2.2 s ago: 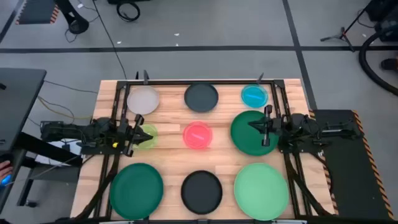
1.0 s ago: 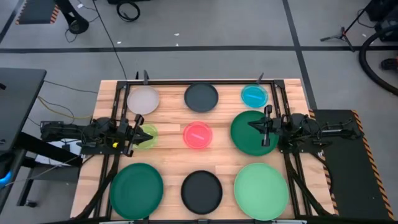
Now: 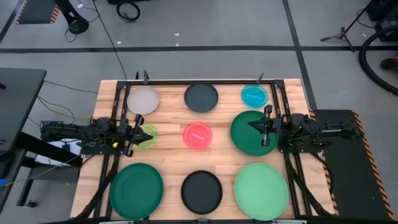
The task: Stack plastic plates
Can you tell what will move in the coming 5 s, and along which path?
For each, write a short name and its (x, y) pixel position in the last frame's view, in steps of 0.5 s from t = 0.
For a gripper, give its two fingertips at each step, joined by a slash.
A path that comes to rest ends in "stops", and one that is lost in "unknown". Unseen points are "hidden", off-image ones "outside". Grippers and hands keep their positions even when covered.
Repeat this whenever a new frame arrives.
large green plate: (254, 133) (254, 133) (254, 133) (254, 133) (254, 133) (254, 133) (254, 133) (252, 133) (250, 133) (249, 162) (251, 202)
robot's right gripper: (247, 123)/(248, 122) (247, 123)/(248, 122) (249, 121)/(249, 120) (244, 123)/(244, 122) (230, 138)/(230, 138) (229, 155)/(231, 152) (237, 151)/(244, 145) (238, 149)/(243, 144) (241, 149)/(241, 149) (240, 174)/(240, 173) outside

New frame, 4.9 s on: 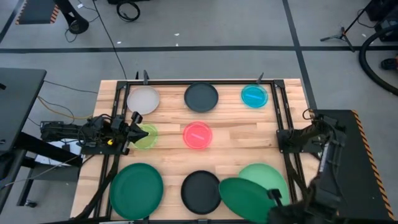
large green plate: (249, 200) (258, 208) (265, 203) (266, 196) (262, 191) stops
robot's right gripper: outside outside outside (272, 222)/(272, 221) outside/(268, 220) outside outside outside outside outside (257, 220)/(257, 208)

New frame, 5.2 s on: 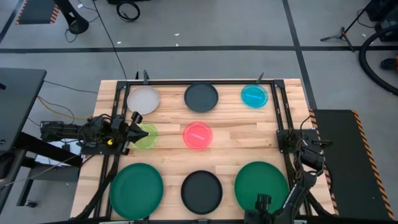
large green plate: (262, 190) (261, 183) (251, 180) (224, 179) (206, 170) (201, 158) (201, 146) (201, 135) (195, 135) (193, 139) (192, 140)
robot's left gripper: (148, 134)/(148, 134) (148, 134)/(148, 134) (148, 134)/(148, 134) (148, 134)/(148, 134) (146, 131)/(146, 132) (150, 136)/(150, 137) (172, 130)/(172, 132) (161, 114)/(168, 118) (169, 122)/(176, 124) (172, 126)/(176, 127) (172, 128)/(174, 129)
robot's right gripper: (256, 220)/(258, 209) (257, 212)/(258, 207) (257, 205)/(258, 204) (237, 204)/(236, 203) (227, 191)/(226, 190) (221, 176)/(220, 175) (218, 158)/(217, 157) (220, 152)/(219, 151) (213, 154)/(213, 153) stops

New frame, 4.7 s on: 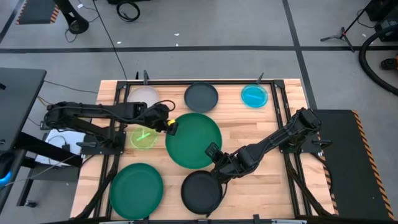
large green plate: (193, 141) (192, 140) (193, 139) (183, 146) (158, 176) (148, 185) (141, 188) (134, 190) stops
robot's left gripper: (173, 129)/(175, 129) (169, 129)/(174, 131) (172, 132)/(176, 133) (166, 135)/(168, 135) (146, 155)/(147, 156) (126, 159)/(126, 160) (131, 162)/(131, 163) (134, 166)/(133, 167) (133, 165)/(133, 168) (129, 161)/(128, 170) (152, 149)/(150, 159)
robot's right gripper: (212, 157)/(212, 156) (212, 156)/(211, 155) (211, 154)/(210, 153) (212, 159)/(210, 157) (216, 167)/(212, 161) (212, 164)/(210, 156) (208, 159)/(207, 151) (200, 161)/(198, 153) (197, 163)/(194, 156) (195, 155)/(193, 148) (205, 133)/(205, 125)

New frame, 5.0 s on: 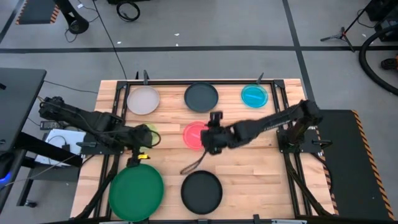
dark blue-gray plate: (201, 97) (201, 97) (201, 103) (200, 132) (199, 161) (199, 185) (202, 195) stops
robot's left gripper: (152, 149)/(150, 159) (151, 149)/(148, 159) (150, 144)/(149, 154) (153, 141)/(153, 150) (150, 134)/(151, 143) (150, 132)/(152, 141) (148, 123)/(153, 132) (149, 121)/(154, 131) (142, 117)/(149, 124) (149, 109)/(156, 113) (150, 109)/(155, 113)
robot's right gripper: (205, 133)/(205, 125) (206, 118)/(206, 111) (209, 113)/(208, 108) (207, 109)/(207, 109) (208, 149)/(208, 148) (218, 190)/(217, 190) (221, 200)/(220, 200) (224, 196)/(218, 193) (235, 176)/(232, 168) (239, 173)/(237, 164) (237, 173)/(235, 164)

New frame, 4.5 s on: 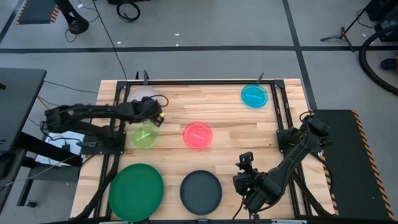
translucent white plate: (143, 100) (150, 103) (157, 106) (169, 117) (197, 163) (205, 189) (204, 193) stops
robot's left gripper: (149, 109)/(156, 113) (150, 109)/(155, 113) (154, 111)/(154, 111) (173, 132)/(173, 132) (189, 184)/(189, 184) (195, 205)/(195, 206) (195, 215)/(194, 216) (193, 202)/(192, 204) (182, 183)/(182, 186) (163, 148)/(163, 149) (162, 127)/(162, 128)
robot's right gripper: (239, 173)/(237, 164) (237, 173)/(235, 164) (234, 170)/(233, 161) (231, 163)/(229, 155) (229, 148)/(229, 139) (230, 148)/(232, 138) (226, 154)/(228, 145) (215, 152)/(213, 143) (205, 149)/(203, 142) (204, 147)/(203, 143) (205, 143)/(205, 143)

